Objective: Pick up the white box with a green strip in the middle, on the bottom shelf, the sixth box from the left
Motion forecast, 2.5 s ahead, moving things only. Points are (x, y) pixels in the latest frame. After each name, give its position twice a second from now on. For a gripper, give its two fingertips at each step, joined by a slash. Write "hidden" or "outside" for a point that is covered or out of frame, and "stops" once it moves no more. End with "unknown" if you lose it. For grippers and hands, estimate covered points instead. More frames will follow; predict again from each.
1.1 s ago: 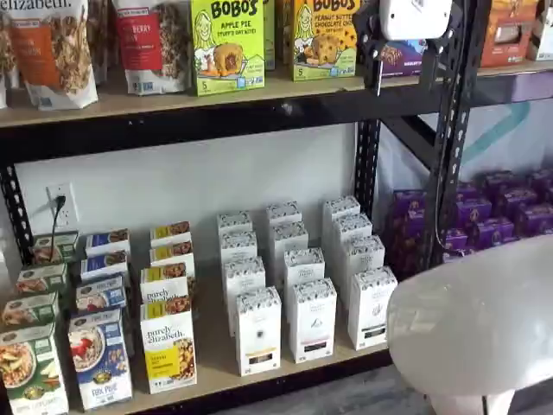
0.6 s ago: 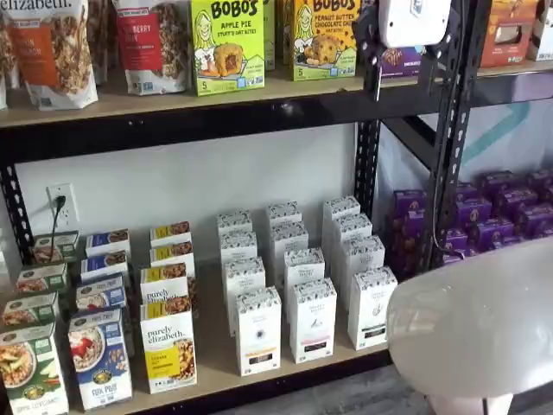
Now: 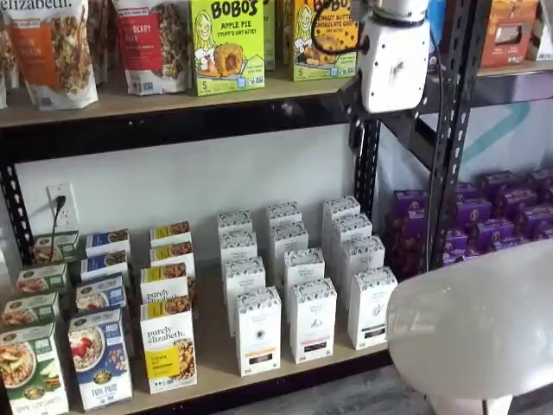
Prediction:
white robot gripper with black fingers: (357, 156)/(407, 150) (350, 209)/(398, 201) (347, 256)/(395, 248) (351, 283)/(397, 275) (350, 286)/(394, 278) (346, 279)/(389, 272)

